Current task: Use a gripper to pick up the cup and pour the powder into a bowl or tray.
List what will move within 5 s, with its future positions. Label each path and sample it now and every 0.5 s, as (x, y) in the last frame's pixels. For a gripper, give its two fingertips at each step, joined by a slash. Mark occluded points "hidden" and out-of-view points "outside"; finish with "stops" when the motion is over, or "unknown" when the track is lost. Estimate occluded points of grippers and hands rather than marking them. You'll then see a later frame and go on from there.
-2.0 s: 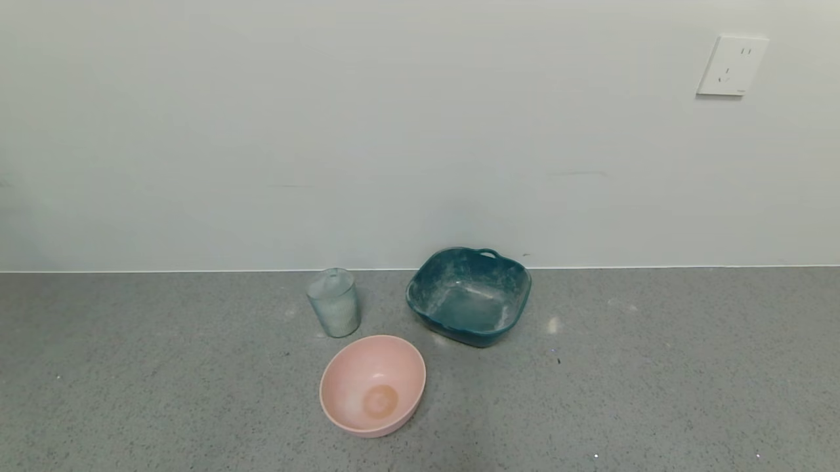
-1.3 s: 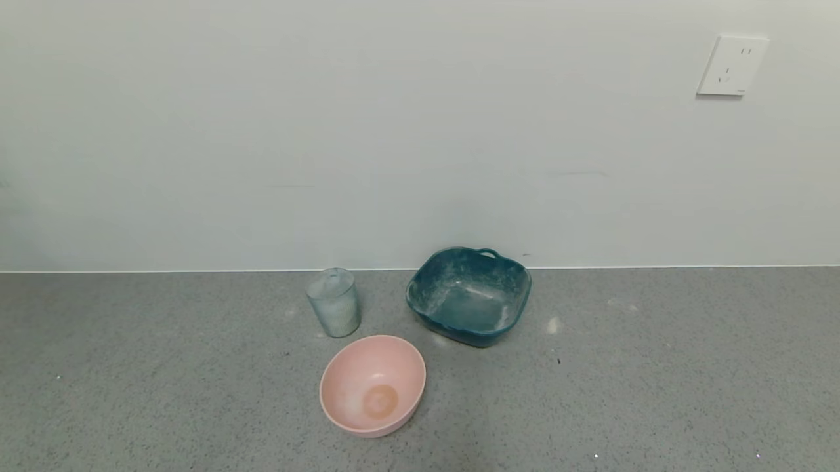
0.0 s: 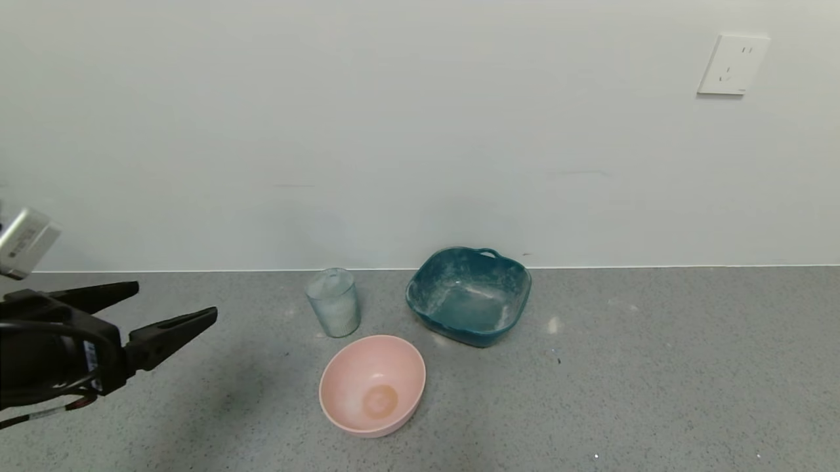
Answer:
robot's left gripper: (138, 286)/(213, 308) (202, 296)/(259, 317) (241, 317)/(289, 339) (274, 326)/(317, 348) (287, 320)/(329, 341) (295, 312)/(337, 328) (301, 308)/(342, 323) (307, 305)/(347, 320) (309, 300)/(350, 315) (314, 296)/(355, 310) (315, 294)/(355, 308)

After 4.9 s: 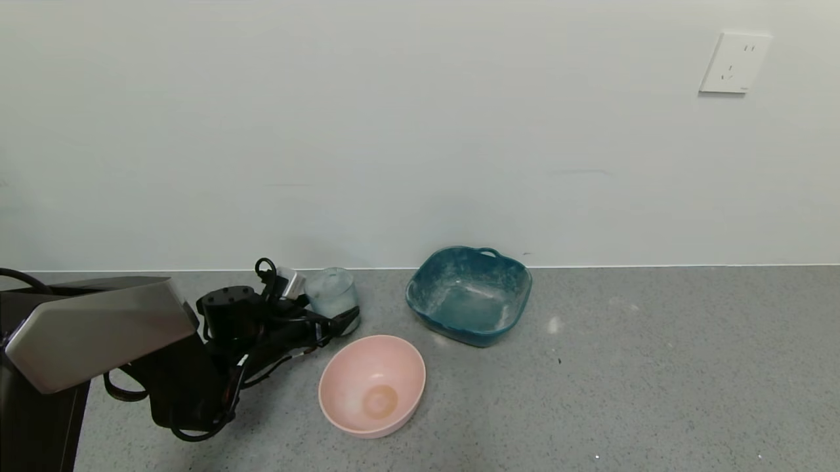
translucent plastic cup: (333, 303) (333, 301) (332, 301) (329, 295) (319, 267) (331, 233) (354, 226) (380, 235) (398, 252) (410, 256) (414, 255)
robot's left gripper: (315, 294)/(355, 308) (319, 296)/(350, 306) (320, 296)/(350, 305) (317, 292)/(347, 300) (305, 266)/(338, 273) (307, 215)/(347, 227) (328, 212)/(368, 232) (351, 214)/(387, 239) (374, 227)/(403, 259) (389, 230)/(411, 266) (396, 229)/(412, 267)

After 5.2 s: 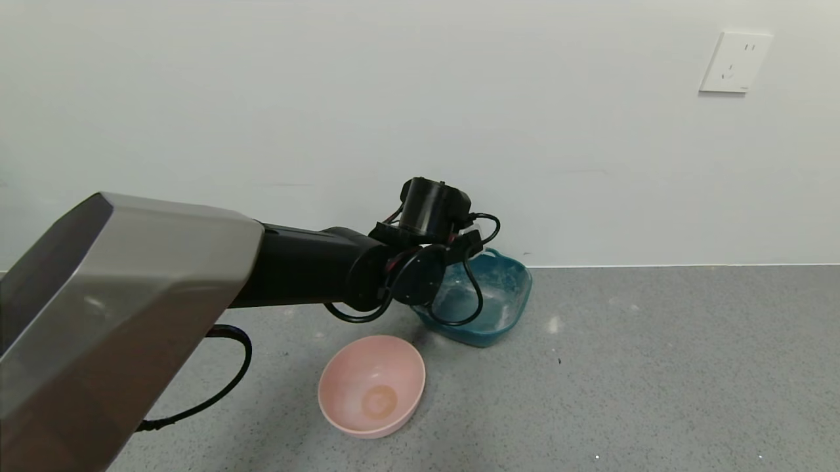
robot's left gripper: (398, 226)/(411, 265) (407, 227)/(412, 268) (409, 221)/(408, 262) (413, 228)/(408, 268) (416, 230)/(407, 270) stops

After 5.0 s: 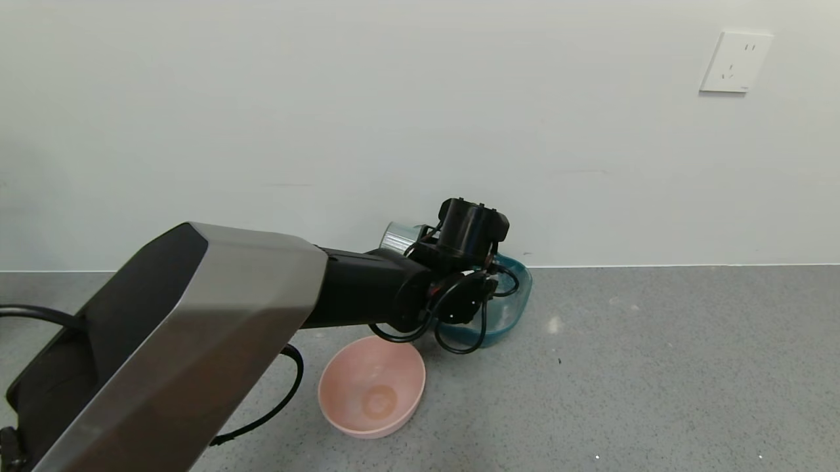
translucent plastic cup: (424, 256) (424, 255) (425, 248) (416, 245) (391, 245) (357, 245) (323, 245) (311, 252) (303, 259) (300, 270) (303, 285)
robot's left gripper: (420, 230)/(407, 269) (420, 230)/(408, 269) (423, 222)/(414, 262) (416, 214)/(413, 256) (384, 221)/(396, 264) (332, 232)/(362, 266) (293, 231)/(336, 253) (263, 228)/(307, 240) (274, 249)/(314, 254) (282, 272)/(319, 274) (287, 290)/(322, 292)

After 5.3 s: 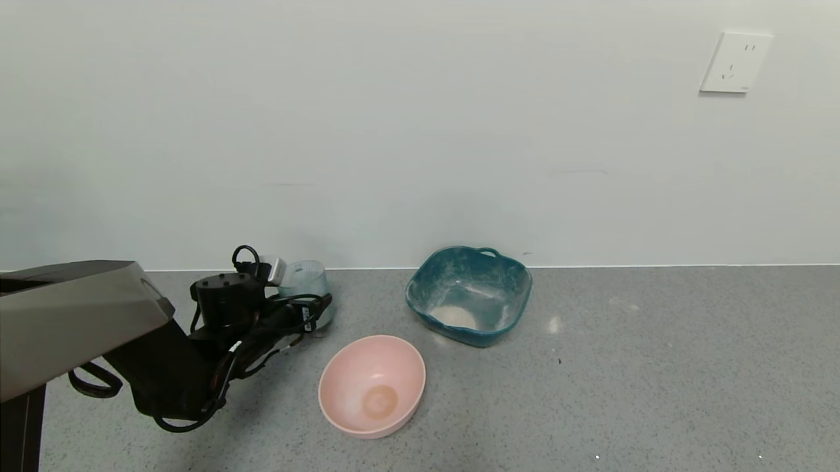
robot's left gripper: (288, 294)/(323, 295) (288, 297)/(323, 297) (289, 298)/(324, 298) (289, 301)/(325, 302) (284, 303)/(328, 304) (272, 305)/(321, 306) (230, 287)/(290, 287) (116, 279)/(201, 279) outside/(59, 351) outside outside

